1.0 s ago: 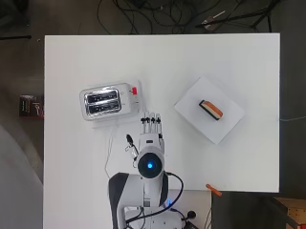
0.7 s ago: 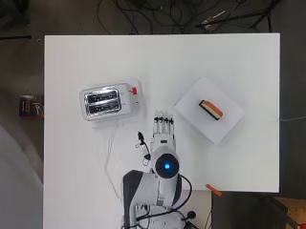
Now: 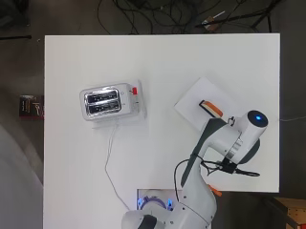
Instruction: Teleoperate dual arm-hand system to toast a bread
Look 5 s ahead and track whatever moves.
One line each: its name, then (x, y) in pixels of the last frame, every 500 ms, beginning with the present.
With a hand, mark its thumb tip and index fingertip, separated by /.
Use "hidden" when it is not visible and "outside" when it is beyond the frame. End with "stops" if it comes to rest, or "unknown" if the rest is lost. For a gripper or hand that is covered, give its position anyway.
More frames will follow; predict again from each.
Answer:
slice of bread with orange crust: (212, 109) (212, 109) (212, 109) (212, 109) (186, 101) (134, 89) hidden (108, 90) hidden hidden hidden
five-fingered robot hand: (218, 136)/(229, 120) (210, 117)/(223, 91) (205, 118)/(214, 94) (208, 113)/(215, 100) (190, 107)/(192, 97) (132, 94)/(129, 83) (100, 97)/(96, 87) (111, 95)/(107, 85) (102, 97)/(99, 85) (104, 96)/(103, 81) (117, 92)/(120, 74)

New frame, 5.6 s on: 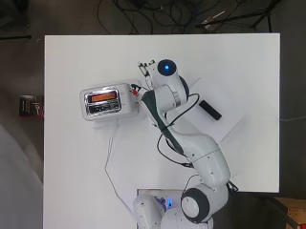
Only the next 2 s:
five-fingered robot hand: (132, 86)/(140, 66) (129, 87)/(138, 67) (130, 89)/(142, 71) (137, 86)/(152, 68) (149, 75)/(163, 51)

